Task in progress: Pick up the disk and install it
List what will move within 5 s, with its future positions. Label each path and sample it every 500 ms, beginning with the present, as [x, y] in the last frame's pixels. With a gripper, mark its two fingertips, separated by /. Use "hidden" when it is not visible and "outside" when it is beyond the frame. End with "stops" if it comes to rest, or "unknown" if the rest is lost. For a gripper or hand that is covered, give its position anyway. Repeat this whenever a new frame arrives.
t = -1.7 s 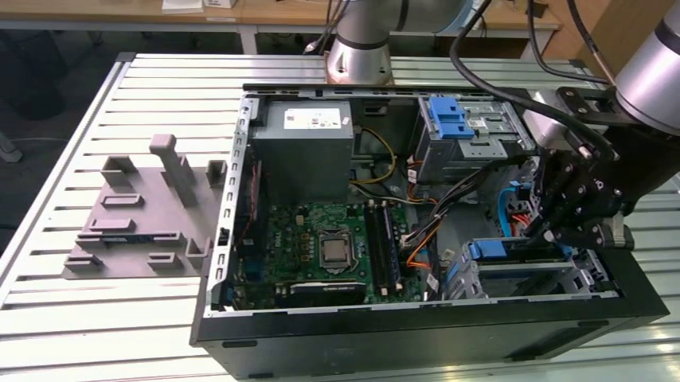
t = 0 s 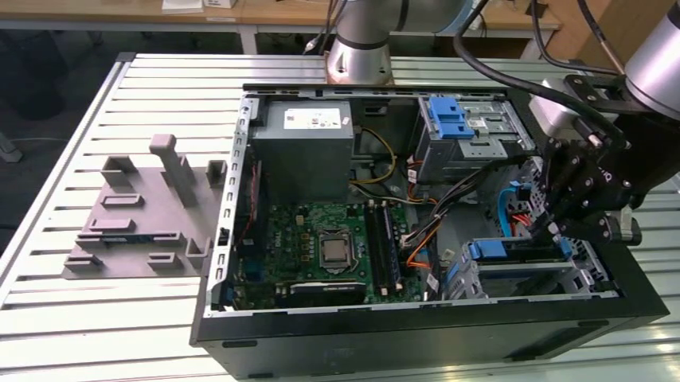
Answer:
black robot gripper: [530, 230]/[534, 239] [530, 230]/[534, 239] [530, 230]/[534, 239] [530, 230]/[534, 239] [530, 230]/[534, 239] [528, 228]/[532, 235] [527, 224]/[531, 232] [529, 220]/[533, 227] [529, 214]/[533, 221] [528, 207]/[533, 215] [526, 203]/[531, 210]

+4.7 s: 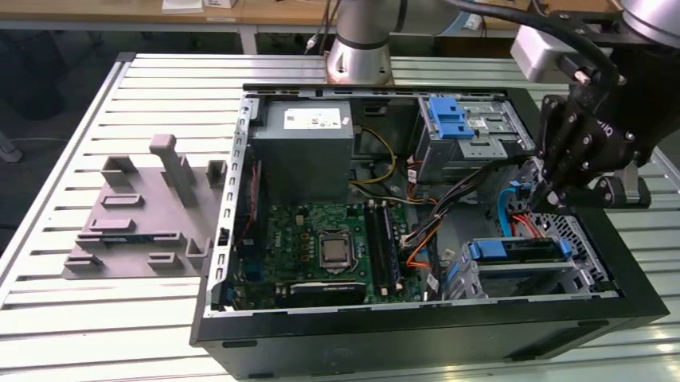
black robot gripper: [528, 205]/[532, 212] [525, 202]/[530, 209] [523, 198]/[527, 206] [520, 195]/[524, 203] [517, 192]/[521, 200] [514, 190]/[519, 200] [511, 189]/[516, 200] [508, 188]/[514, 200] [505, 187]/[511, 201] [504, 190]/[510, 203] [504, 193]/[509, 205]

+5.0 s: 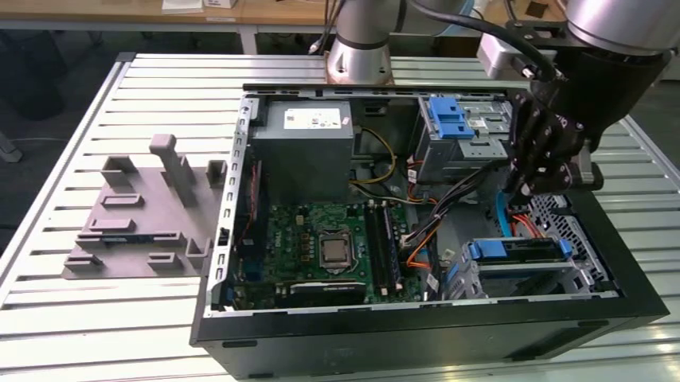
black robot gripper: [504, 193]/[509, 205] [504, 198]/[509, 207] [505, 202]/[509, 211] [505, 206]/[509, 215] [506, 211]/[510, 219] [506, 213]/[510, 222] [506, 213]/[510, 222] [505, 213]/[509, 222] [507, 219]/[511, 228] [508, 223]/[512, 231] [509, 225]/[513, 234]

